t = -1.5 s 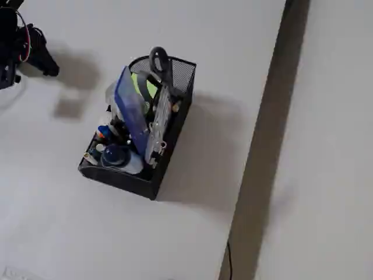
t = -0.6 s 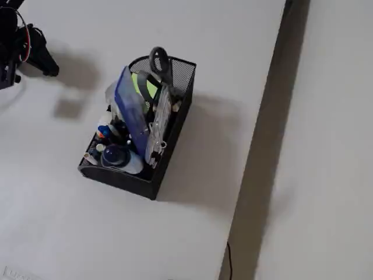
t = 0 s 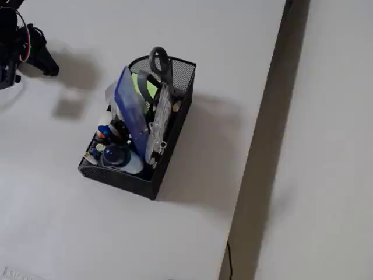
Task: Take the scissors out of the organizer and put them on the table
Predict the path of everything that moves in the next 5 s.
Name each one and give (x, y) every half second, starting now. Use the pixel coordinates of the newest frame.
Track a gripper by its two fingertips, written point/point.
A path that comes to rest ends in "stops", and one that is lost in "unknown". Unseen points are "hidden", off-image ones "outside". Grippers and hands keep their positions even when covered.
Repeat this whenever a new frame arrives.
black-handled scissors: (159, 81) (159, 81) (159, 81) (159, 81) (159, 81) (158, 80) (156, 79) (126, 55) (83, 31) (45, 17) (39, 34)
black robot gripper: (58, 72)/(54, 75) (67, 65)/(60, 72) (76, 59)/(65, 69) (114, 62)/(99, 76) (151, 64)/(133, 82) (155, 70)/(141, 83) (150, 76)/(144, 83) (102, 44)/(97, 48) outside outside outside

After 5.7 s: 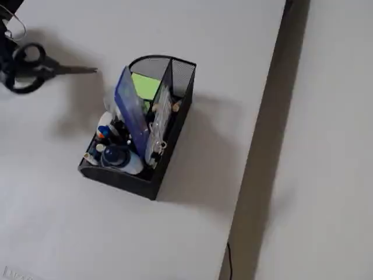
black-handled scissors: (41, 69) (60, 84) (72, 93) stops
black robot gripper: (13, 81)/(8, 84) (18, 89)/(12, 90) (27, 90)/(22, 90) (44, 80)/(40, 82) (53, 73)/(50, 75) stops

